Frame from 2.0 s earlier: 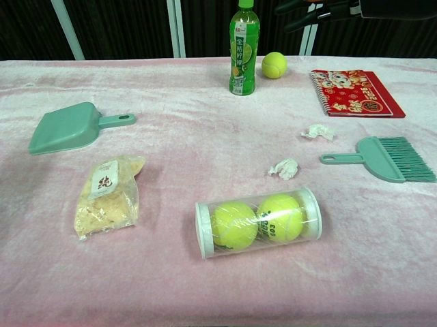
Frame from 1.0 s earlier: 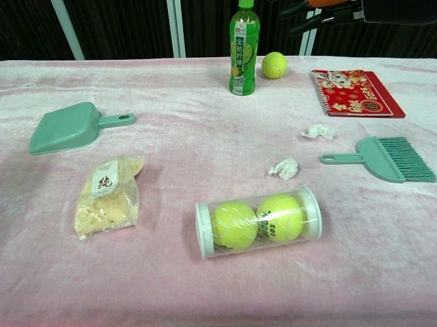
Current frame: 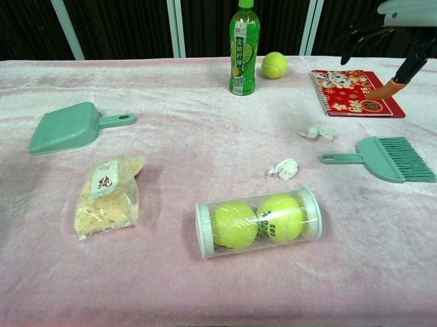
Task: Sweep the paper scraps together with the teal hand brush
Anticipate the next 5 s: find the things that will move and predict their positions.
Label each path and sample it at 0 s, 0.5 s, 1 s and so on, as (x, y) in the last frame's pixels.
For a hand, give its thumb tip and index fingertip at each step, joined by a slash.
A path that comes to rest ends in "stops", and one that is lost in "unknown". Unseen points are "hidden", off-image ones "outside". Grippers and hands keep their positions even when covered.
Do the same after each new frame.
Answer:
teal hand brush: (382, 159) (382, 159) (382, 159) (382, 159) (382, 160) (381, 161) (381, 161) (374, 161) (347, 146) (320, 144) (289, 145)
five-fingered robot hand: (365, 97)/(343, 63) (369, 143)/(369, 125) (354, 153)/(359, 142) (348, 159)/(353, 148) (346, 163)/(352, 153) (345, 164)/(352, 154) (344, 164)/(351, 154) (337, 159)/(345, 150) (312, 136)/(319, 128) (288, 127)/(295, 121) (260, 125)/(267, 119)

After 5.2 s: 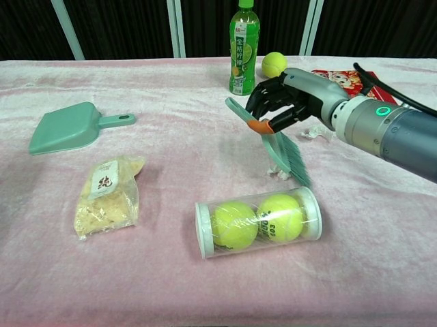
teal hand brush: (275, 144) (243, 102) (308, 88) (338, 107) (317, 113) (292, 112) (262, 97) (272, 98) (290, 134) (263, 137) (252, 112)
crumpled white paper scrap: (283, 169) (247, 160) (246, 163) (246, 163) (246, 163) (246, 163) (246, 163) (246, 163) (246, 163) (234, 160) (215, 160)
crumpled white paper scrap: (318, 132) (318, 132) (318, 132) (318, 132) (317, 133) (298, 138) (267, 146) (266, 146) (266, 146) (249, 152) (233, 155)
five-fingered robot hand: (248, 123)/(255, 118) (216, 72)/(224, 67) (280, 64)/(286, 59) (309, 87)/(316, 82) (293, 90)/(299, 84) (275, 84)/(281, 78) (257, 56)/(262, 51) (261, 60)/(264, 53) (265, 117)/(268, 110) (242, 109)/(246, 102) (241, 71)/(245, 62)

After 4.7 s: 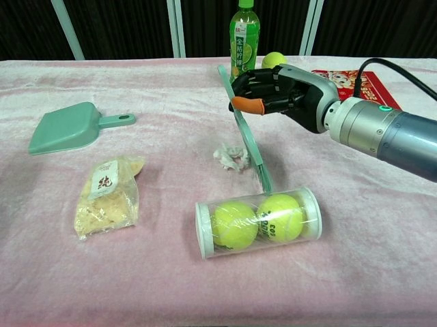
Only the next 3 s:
teal hand brush: (248, 136) (255, 95) (316, 104) (358, 126) (364, 152) (363, 156) (363, 156)
crumpled white paper scrap: (226, 158) (208, 161) stops
five-fingered robot hand: (231, 102)/(235, 93) (248, 50)/(251, 42) (291, 88)/(295, 79) (321, 125)/(326, 115) (334, 154)/(327, 138) (350, 127)/(349, 90) outside

